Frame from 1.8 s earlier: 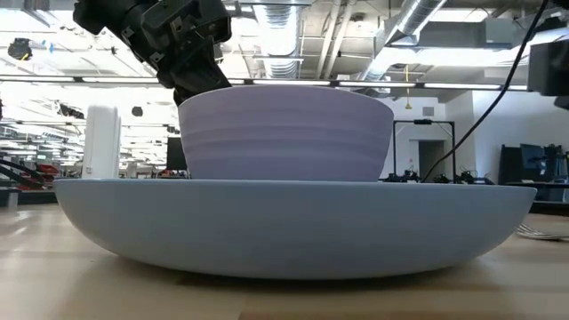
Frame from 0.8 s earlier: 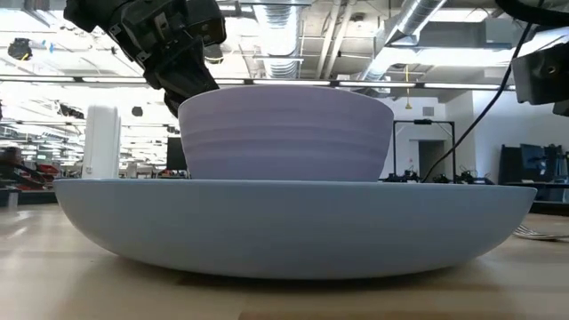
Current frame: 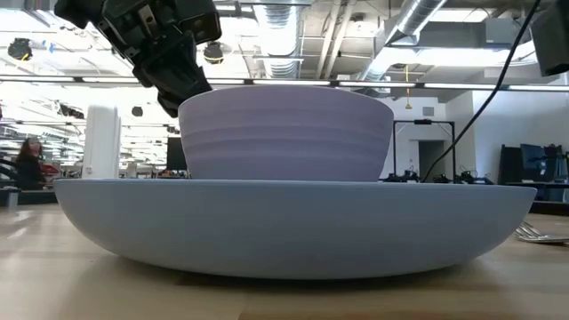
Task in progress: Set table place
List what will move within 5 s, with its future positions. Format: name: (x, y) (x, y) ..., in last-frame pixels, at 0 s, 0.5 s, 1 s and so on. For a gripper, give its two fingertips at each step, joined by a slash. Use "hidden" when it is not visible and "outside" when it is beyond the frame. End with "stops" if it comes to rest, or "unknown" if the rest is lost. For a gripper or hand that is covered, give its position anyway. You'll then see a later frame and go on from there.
silver table knife: hidden hidden hidden hidden hidden hidden hidden hidden hidden (526, 84) (498, 82)
robot's left gripper: (226, 118)/(224, 111) (225, 118)/(223, 111) (224, 119)/(223, 112) (231, 118)/(230, 110) (235, 121)/(234, 112) (235, 121)/(234, 112) (235, 121)/(233, 113) (232, 124)/(231, 116) (233, 124)/(231, 115) (232, 124)/(231, 115) (208, 140)/(204, 133)
robot's right gripper: outside outside outside outside outside outside outside outside outside outside (448, 33)/(449, 37)

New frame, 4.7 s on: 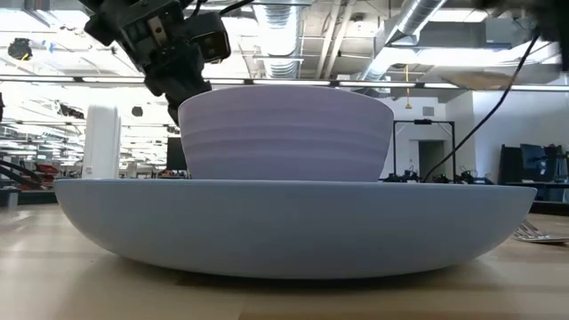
silver table knife: (526, 84) (474, 80) (421, 77) (395, 86) (386, 104) (377, 122) stops
robot's left gripper: (226, 126)/(224, 118) (187, 135)/(182, 130) (163, 102)/(158, 96) (150, 108)/(145, 102) (151, 107)/(146, 102) (151, 92)/(145, 86) (170, 25)/(166, 18) (166, 35)/(165, 30) (159, 65)/(158, 61) (152, 76)/(151, 72) (151, 81)/(151, 78)
robot's right gripper: outside (408, 34)/(409, 39) (384, 71)/(384, 76) (371, 118)/(372, 122) (364, 110)/(366, 120) (327, 14)/(325, 23) outside (442, 33)/(438, 38) (459, 62)/(456, 66) (452, 85)/(449, 88) (448, 91)/(445, 94)

